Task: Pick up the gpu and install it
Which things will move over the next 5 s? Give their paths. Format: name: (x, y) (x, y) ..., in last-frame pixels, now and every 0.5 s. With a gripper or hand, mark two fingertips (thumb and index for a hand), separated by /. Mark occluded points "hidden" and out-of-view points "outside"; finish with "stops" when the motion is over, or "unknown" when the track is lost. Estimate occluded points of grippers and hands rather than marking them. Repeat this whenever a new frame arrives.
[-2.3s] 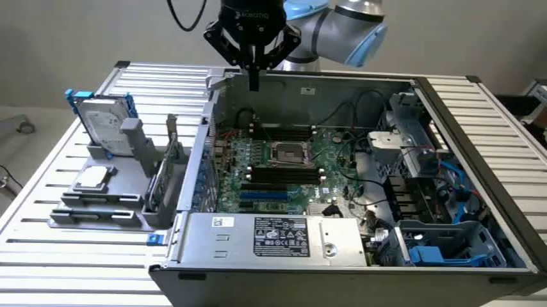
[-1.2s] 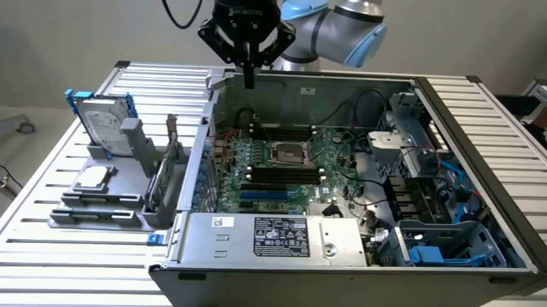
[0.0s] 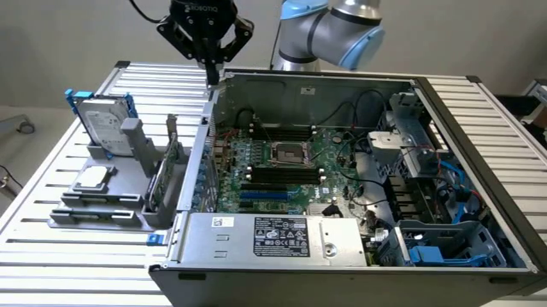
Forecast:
gripper: (215, 82)/(214, 82) (198, 82)/(198, 82) (183, 83)/(183, 83) (168, 85)/(168, 85) (154, 89)/(154, 89) (149, 96)/(149, 96) (145, 101)/(145, 101) stops

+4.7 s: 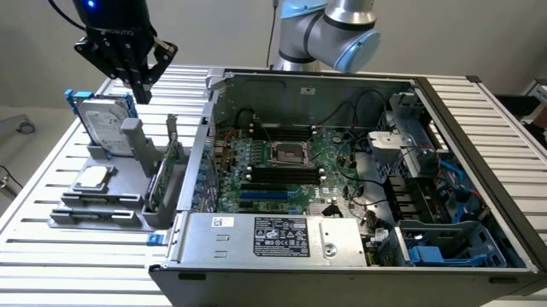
gripper: (145, 101)/(145, 101) (151, 102)/(138, 100) (154, 104)/(133, 102) (156, 109)/(135, 107) (157, 114)/(137, 112) (158, 119)/(138, 117) (159, 124)/(139, 123) (160, 130)/(139, 128) (160, 135)/(140, 134) (161, 140)/(141, 139) (162, 144)/(142, 144)

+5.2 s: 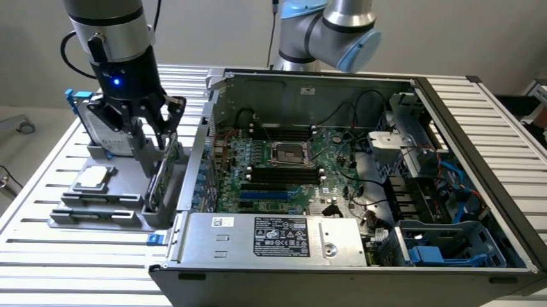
gripper: (163, 146)/(143, 146) (163, 151)/(144, 150) (164, 155)/(144, 155) (165, 160)/(146, 160) (168, 164)/(149, 163) (170, 167)/(151, 166) stops

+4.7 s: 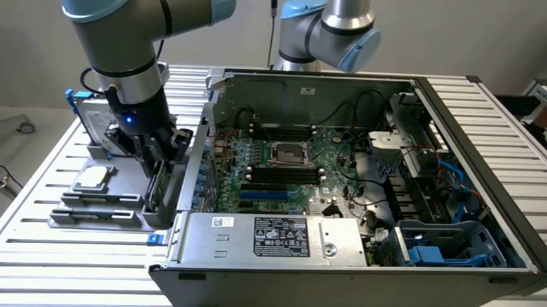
graphics card: (162, 172) (162, 173) (162, 174) (162, 174) (160, 172) (158, 167) (155, 158) (152, 149) (148, 139) (153, 130) (158, 121)
gripper: (171, 169)/(153, 168) (168, 170)/(156, 169) (167, 170)/(158, 169) (167, 170)/(158, 169) (167, 168)/(157, 167) (164, 160)/(154, 159) (161, 151)/(151, 150) (157, 141)/(147, 140) (154, 131)/(143, 130) (152, 120)/(141, 119) (157, 110)/(146, 109)

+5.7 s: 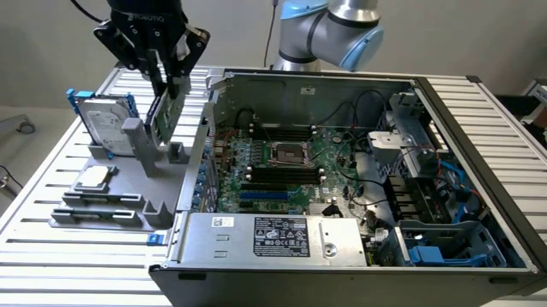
graphics card: (167, 109) (181, 101) (195, 99) (209, 99) (226, 100) (243, 101) (261, 102) (279, 104) (293, 106) (304, 108) (304, 108)
gripper: (173, 95)/(161, 94) (187, 87)/(175, 86) (203, 83)/(190, 82) (219, 84)/(206, 83) (235, 85)/(223, 84) (252, 85)/(239, 84) (268, 86)/(256, 85) (284, 88)/(272, 87) (300, 91)/(288, 90) (309, 93)/(297, 92) (309, 93)/(297, 92)

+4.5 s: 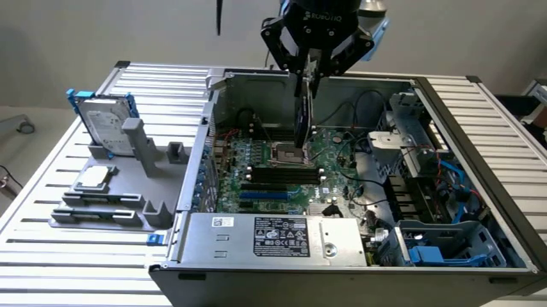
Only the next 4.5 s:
hand on the left: outside outside outside (74, 60)/(64, 67) (241, 59)/(235, 68) (409, 58)/(407, 70) (544, 58)/(544, 71) outside outside outside

